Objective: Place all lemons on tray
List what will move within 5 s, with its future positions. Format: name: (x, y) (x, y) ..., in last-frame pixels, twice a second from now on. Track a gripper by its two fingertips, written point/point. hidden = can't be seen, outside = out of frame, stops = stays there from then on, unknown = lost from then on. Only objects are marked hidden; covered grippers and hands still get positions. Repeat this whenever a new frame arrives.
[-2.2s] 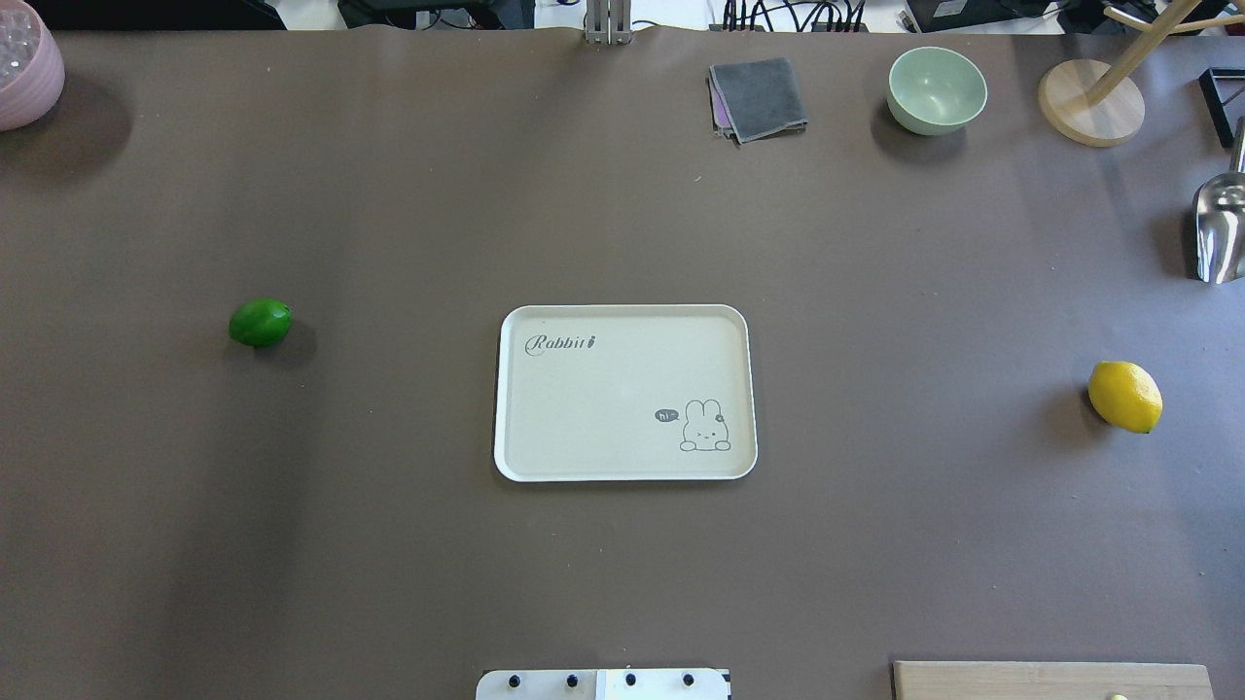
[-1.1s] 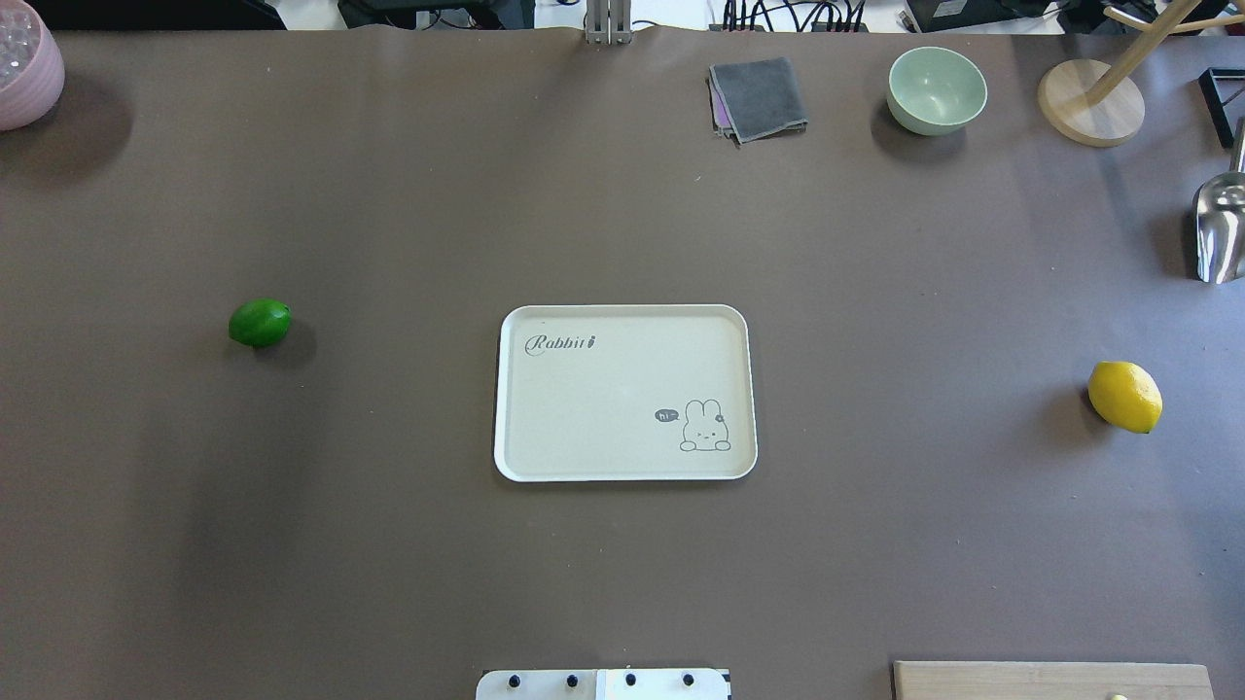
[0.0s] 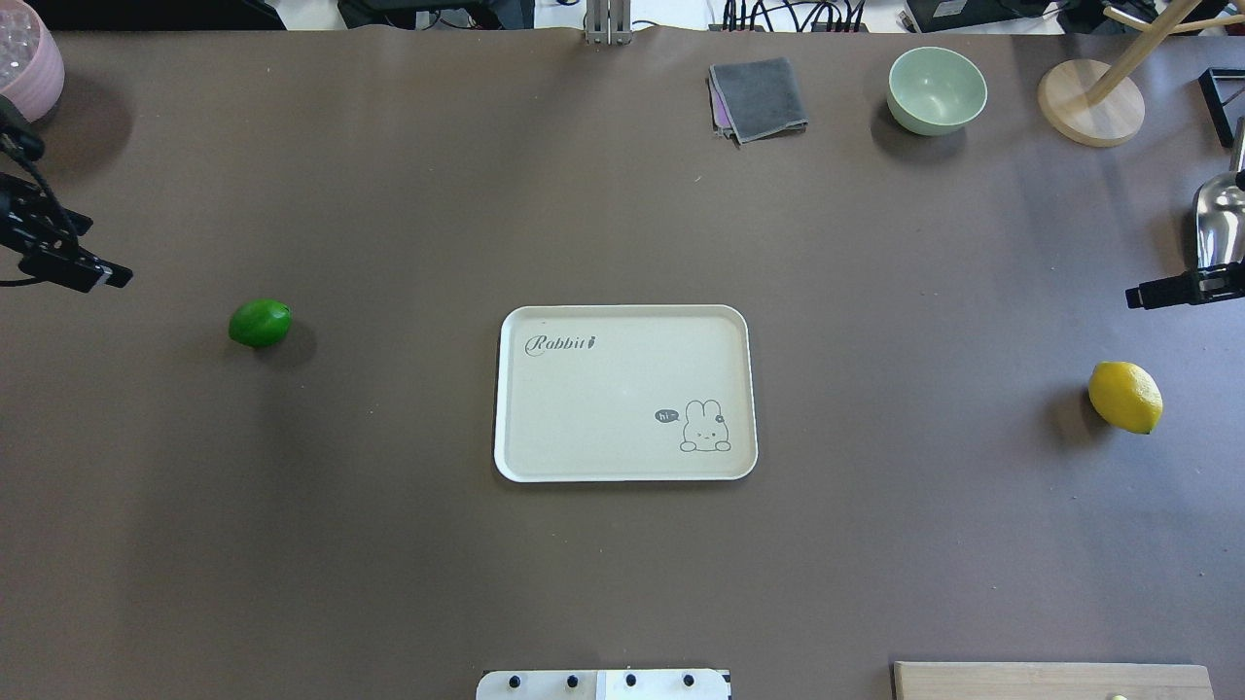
green lime: (261, 323) (261, 323) (262, 323) (270, 322) (332, 312) (485, 332) (595, 379) (628, 397) (650, 410) (616, 393) (605, 388)
yellow lemon: (1124, 397) (1124, 397) (1124, 397) (1124, 397) (1124, 397) (1124, 397) (1124, 397) (1124, 397) (1124, 396) (1118, 393) (1046, 362)
robot's left gripper: (90, 231)/(126, 279) (191, 261)/(225, 309) (224, 286)/(254, 334) (263, 315)/(291, 359) (322, 293)/(343, 314) (502, 326)/(528, 339) (544, 327)/(597, 345) (410, 224)/(456, 239) (339, 198)/(381, 214) stops
robot's right gripper: (1150, 298)/(1222, 284) (1139, 299)/(1211, 286) (1138, 298)/(1210, 285) (1136, 297)/(1208, 284) (1134, 295)/(1206, 281) (1135, 295)/(1207, 282) (1134, 295)/(1205, 281) (1132, 328)/(1202, 309) (1129, 399)/(1194, 375) (1106, 403)/(1160, 383) (1039, 360)/(1082, 349)

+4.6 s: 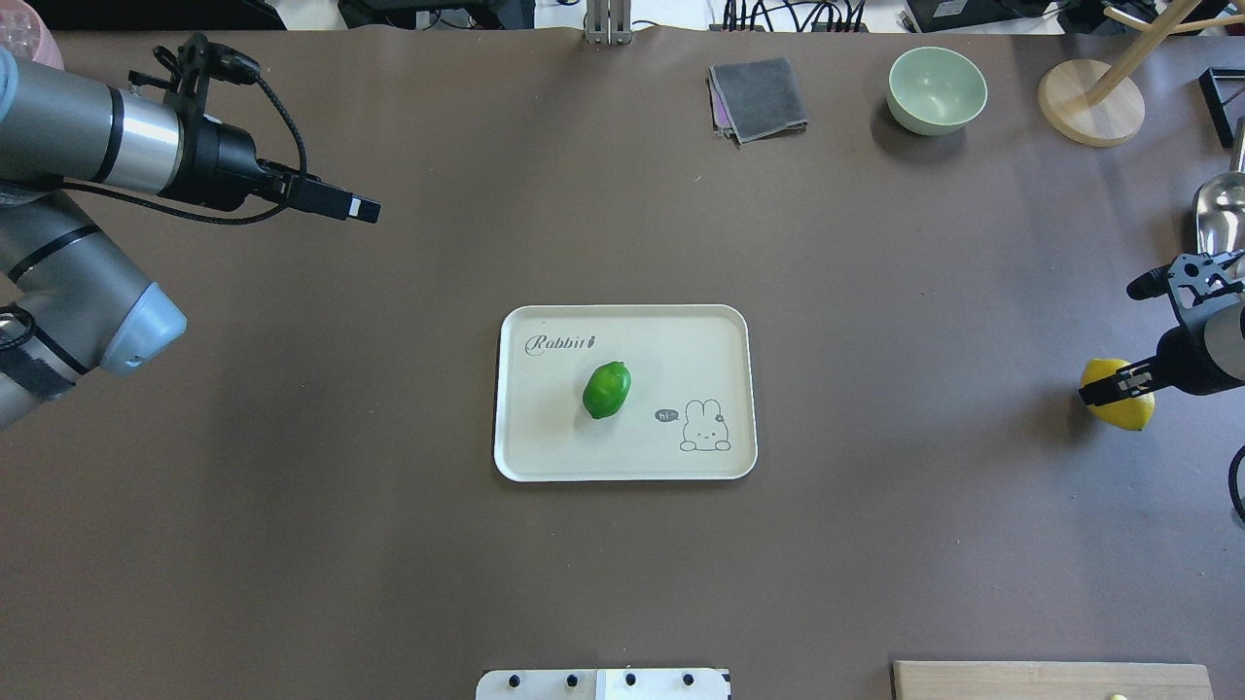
yellow lemon: (1117, 393) (1022, 351) (857, 326) (716, 344) (673, 354) stops
robot's left gripper: (338, 197)/(380, 214) (337, 198)/(380, 215) (339, 201)/(381, 218) (340, 204)/(383, 221) (315, 209)/(358, 226) (101, 167)/(150, 197) outside outside outside outside outside
robot's right gripper: (1102, 399)/(1146, 382) (989, 340)/(1034, 332) (751, 319)/(800, 324) (656, 324)/(730, 339) (760, 259)/(835, 262) (1003, 210)/(1077, 192) outside outside outside outside outside

